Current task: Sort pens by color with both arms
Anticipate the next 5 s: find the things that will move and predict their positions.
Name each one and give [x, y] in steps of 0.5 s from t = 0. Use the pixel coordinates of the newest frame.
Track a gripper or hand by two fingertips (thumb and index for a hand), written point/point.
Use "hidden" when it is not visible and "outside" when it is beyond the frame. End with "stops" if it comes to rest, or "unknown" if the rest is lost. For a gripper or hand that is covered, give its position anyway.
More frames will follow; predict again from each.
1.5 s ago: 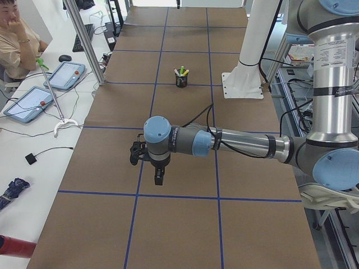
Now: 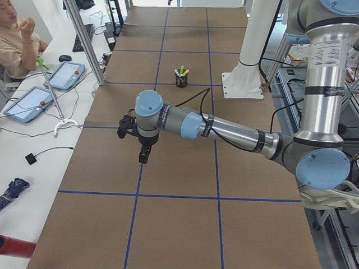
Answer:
person's hand: [21, 26]/[27, 20] [18, 24]/[22, 18] [14, 23]/[17, 16] [13, 23]/[16, 16] [14, 24]/[17, 17] [16, 25]/[18, 18] [15, 25]/[17, 18] [14, 24]/[14, 16] [11, 21]/[11, 14] stops
robot's left gripper: [145, 161]/[151, 143] [137, 145]/[145, 128] [137, 125]/[146, 110] [146, 106]/[153, 92] [160, 90]/[166, 78] [167, 84]/[173, 73] [169, 77]/[174, 67] [176, 78]/[181, 69] [181, 77]/[183, 72] [183, 78]/[186, 73] [184, 78]/[186, 73]
robot's right gripper: [169, 5]/[166, 0] [165, 7]/[161, 2] [164, 12]/[160, 7] stops

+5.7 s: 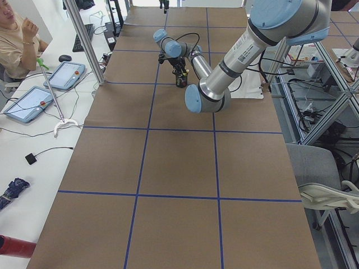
blue pen: [182, 79] [182, 79] [179, 72] [175, 65] [170, 59] [163, 54] [145, 56] [141, 59] [144, 62] [146, 64] [148, 63]
person's hand: [23, 25]/[26, 19] [21, 24]/[24, 19] [21, 24]/[24, 19] [20, 25]/[23, 19] [20, 25]/[22, 19] [19, 24]/[21, 19] [19, 25]/[22, 20] [20, 26]/[23, 21] [21, 28]/[25, 24] [22, 29]/[27, 26] [22, 31]/[27, 28]
robot's left gripper: [184, 78]/[186, 73] [184, 77]/[185, 74] [184, 72]/[185, 70] [180, 65]/[181, 63] [176, 56]/[177, 54] [169, 52]/[169, 50] [150, 56]/[150, 54] [145, 58]/[145, 56] [152, 65]/[152, 63] stops

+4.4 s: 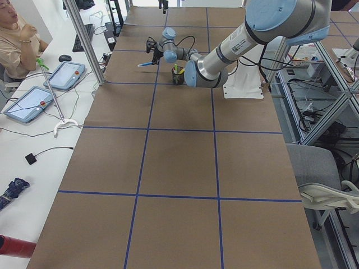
blue pen: [146, 64] [148, 63] [150, 62] [151, 61] [151, 60] [151, 60] hidden hidden hidden hidden hidden
robot's left gripper: [153, 65]/[153, 63] [153, 64]/[153, 62] [152, 65]/[152, 58] [153, 61]/[154, 51] [156, 65]/[157, 55] [161, 76]/[164, 65] [163, 88]/[169, 78] [160, 99]/[168, 88] [159, 106]/[168, 95] stops
robot's right gripper: [164, 14]/[160, 9] [164, 14]/[161, 9] [164, 14]/[161, 9] [162, 17]/[159, 12] [161, 24]/[159, 19] [161, 31]/[160, 26] [166, 42]/[166, 37] [169, 55]/[169, 47] [171, 70]/[170, 61] [173, 72]/[172, 65] [175, 72]/[175, 69]

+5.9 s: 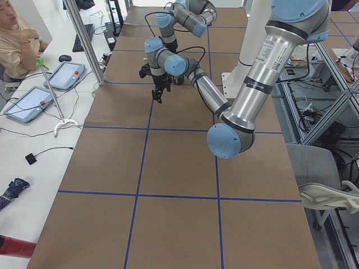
white marker with red cap: hidden hidden hidden [138, 59] [139, 58] [140, 58] [141, 57] [143, 59] [145, 63] [147, 66] [147, 66]
person's hand: [21, 32]/[28, 31] [20, 28]/[24, 25] [15, 25]/[17, 19] [14, 25]/[14, 19] [13, 25]/[13, 19] [13, 25]/[13, 19] [13, 25]/[12, 19] [13, 24]/[13, 18] [13, 24]/[15, 17] stops
robot's left gripper: [160, 103]/[169, 92] [162, 103]/[170, 92] [162, 103]/[170, 92] [161, 102]/[170, 92] [161, 101]/[169, 91] [161, 100]/[169, 90] [160, 100]/[169, 90] [161, 100]/[169, 89] [161, 100]/[169, 89] [161, 98]/[169, 87] [164, 92]/[170, 80]
robot's right gripper: [177, 64]/[177, 62] [172, 54]/[172, 52] [158, 50]/[158, 48] [144, 55]/[144, 53] [138, 56]/[138, 54] [138, 53]/[139, 52] [144, 55]/[144, 53] [148, 57]/[149, 56] [150, 59]/[152, 57] [149, 61]/[151, 56] [146, 61]/[150, 54]

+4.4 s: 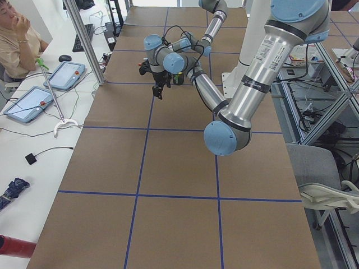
robot's left gripper: [161, 99]/[169, 88] [163, 93]/[169, 82] [169, 84]/[173, 72] [173, 72]/[172, 62] [176, 64]/[172, 56] [178, 64]/[173, 58] [179, 67]/[174, 61] [179, 67]/[177, 64] stops
robot's right gripper: [149, 61]/[152, 56] [146, 61]/[150, 54] [147, 55]/[150, 48] [149, 36]/[149, 29] [150, 20]/[147, 14] [151, 18]/[147, 12] stops

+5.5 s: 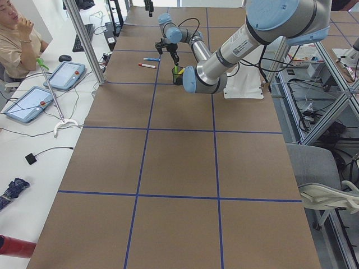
green pen: [176, 72] [177, 70] [173, 66] [168, 60] [163, 54] [155, 55] [144, 60] [135, 65] [139, 69] [143, 72] [145, 74]
robot's left gripper: [177, 66]/[176, 65] [178, 64]/[177, 63] [179, 61]/[178, 59] [179, 50]/[178, 48] [171, 45]/[171, 43] [160, 48]/[160, 46] [146, 55]/[146, 53] [141, 66]/[142, 64] [147, 70]/[148, 69] [149, 71]/[150, 69] [147, 69]/[152, 61]

